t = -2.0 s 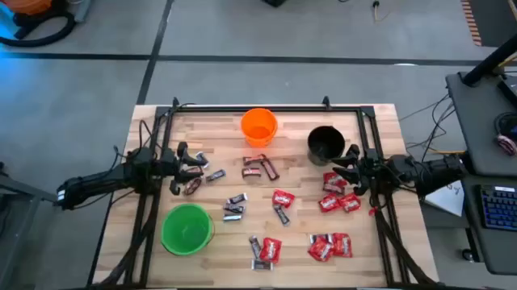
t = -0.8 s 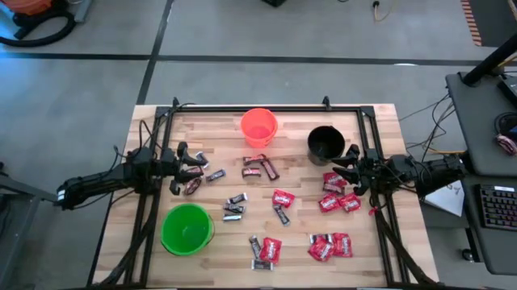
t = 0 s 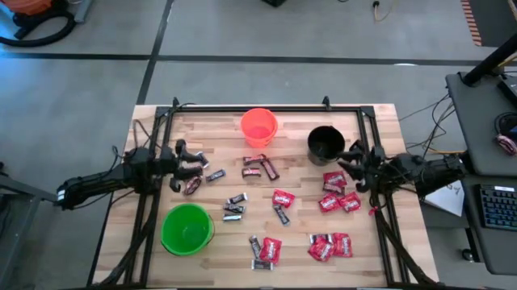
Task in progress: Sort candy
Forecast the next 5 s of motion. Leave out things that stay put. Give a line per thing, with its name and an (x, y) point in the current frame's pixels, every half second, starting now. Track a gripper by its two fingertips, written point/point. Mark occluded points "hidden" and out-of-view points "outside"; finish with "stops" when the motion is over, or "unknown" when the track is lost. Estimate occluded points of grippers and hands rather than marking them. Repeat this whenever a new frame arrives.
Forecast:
robot's left gripper: (204, 160)/(203, 168) (201, 149)/(200, 151) (190, 159)/(194, 164) (194, 168)/(199, 173) (193, 173)/(197, 179) (202, 173)/(206, 179) (220, 171)/(220, 178) (215, 172)/(216, 178) (213, 176)/(214, 180) (216, 177)/(216, 178) (209, 177)/(209, 178)
robot's right gripper: (333, 161)/(333, 154) (335, 141)/(336, 138) (337, 139)/(342, 138) (328, 137)/(333, 134) stops

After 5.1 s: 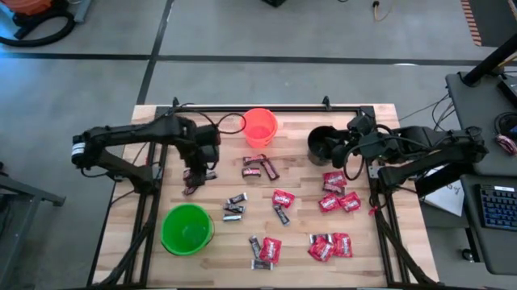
dark Hershey's mini bar with silver ends: (207, 176) (187, 212) (182, 223) (186, 225) (192, 229) stops
robot's left gripper: (205, 178)/(204, 179) (184, 214)/(184, 216) (178, 224)/(177, 226) (182, 221)/(181, 225) (181, 223)/(179, 229) (195, 193)/(195, 199) (207, 173)/(208, 178) (210, 152)/(212, 154) (206, 139)/(208, 141) (205, 137)/(207, 139) (204, 135)/(205, 137)
robot's right gripper: (325, 138)/(331, 133) (322, 152)/(327, 146) (322, 166)/(326, 161) (323, 170)/(326, 165) (322, 170)/(325, 164) (301, 168)/(305, 163) (283, 166)/(287, 162) (274, 166)/(282, 160) (271, 168)/(282, 159) (264, 169)/(275, 160) (267, 172)/(278, 163)

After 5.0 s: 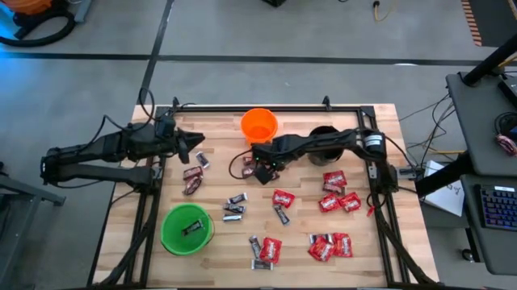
robot's left gripper: (204, 135)/(205, 137) (204, 135)/(206, 137) (204, 135)/(206, 137) (204, 135)/(206, 137) (204, 135)/(206, 137) (205, 135)/(207, 137) (205, 127)/(207, 128) (207, 133)/(210, 135) (200, 163)/(202, 164) (195, 178)/(199, 182) (193, 176)/(203, 183)
robot's right gripper: (267, 172)/(278, 163) (267, 174)/(276, 166) (271, 175)/(275, 172) (274, 172)/(276, 170) (290, 154)/(292, 152) (323, 140)/(326, 138) (327, 144)/(330, 142) (323, 143)/(329, 139) (319, 134)/(326, 131) stops

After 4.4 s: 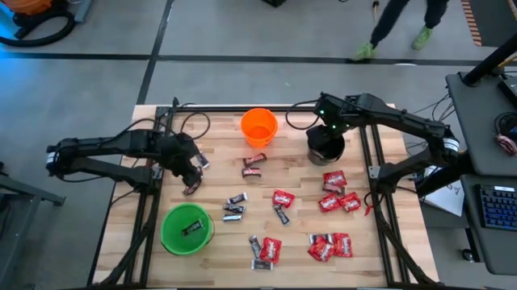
brown Snickers bar: (192, 186) (192, 186) (192, 186) (192, 186) (192, 189) (200, 186) (220, 168) (243, 146) (255, 136) (258, 136) (260, 135)
robot's left gripper: (197, 178)/(200, 180) (193, 178)/(202, 183) (194, 172)/(203, 180) (195, 177)/(203, 184) (193, 180)/(200, 184) (201, 179)/(202, 180) (234, 137)/(235, 139) (257, 125)/(257, 126) (263, 123)/(263, 124) stops
robot's right gripper: (320, 135)/(326, 132) (320, 136)/(326, 132) (320, 136)/(326, 132) (320, 136)/(326, 132) (320, 136)/(327, 132) (321, 136)/(327, 132) (320, 131)/(325, 127) (295, 137)/(297, 131) (273, 141)/(274, 135) (260, 144)/(261, 133) (256, 144)/(257, 138)

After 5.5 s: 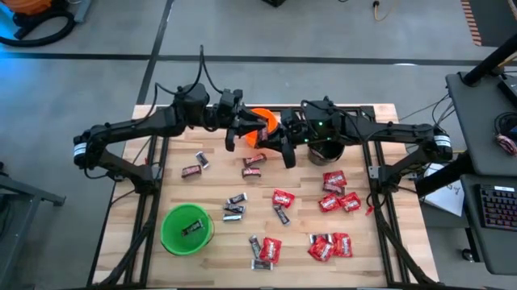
brown Snickers bar: (262, 135) (296, 127) hidden hidden (327, 151) stops
robot's left gripper: (266, 120)/(266, 125) (227, 132)/(228, 141) (206, 138)/(210, 147) (205, 142)/(209, 150) (198, 146)/(200, 155) (192, 156)/(193, 166) (190, 160)/(191, 170) (191, 164)/(192, 173) (192, 167)/(194, 175) stops
robot's right gripper: (258, 144)/(259, 141) (300, 142)/(301, 141) (331, 142)/(333, 141) (330, 140)/(336, 138) (328, 141)/(337, 137) (326, 140)/(334, 137) stops

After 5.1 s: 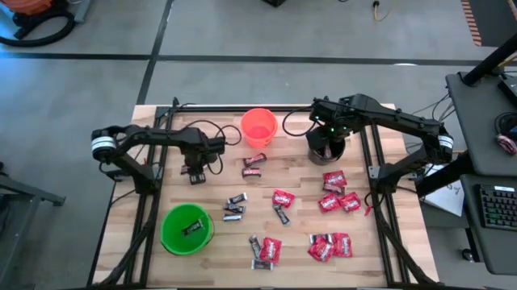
brown Snickers bar: (191, 168) hidden (238, 124) (247, 125) (255, 126) (253, 125) (253, 126) (259, 121) stops
robot's left gripper: (193, 167)/(194, 171) (226, 143)/(226, 148) (241, 120)/(241, 126) (256, 125)/(256, 130) (259, 122)/(259, 127) (257, 121)/(256, 126) (256, 122)/(255, 127) (262, 118)/(262, 123) (264, 115)/(263, 120) (264, 118)/(263, 123) (259, 115)/(258, 124)
robot's right gripper: (322, 140)/(330, 137) (288, 142)/(292, 135) (263, 132)/(265, 122) (261, 136)/(263, 127) (260, 133)/(262, 124) (262, 128)/(263, 121) (262, 127)/(264, 118) (258, 132)/(261, 114) (258, 133)/(261, 118) (259, 131)/(260, 125) (263, 133)/(264, 128)

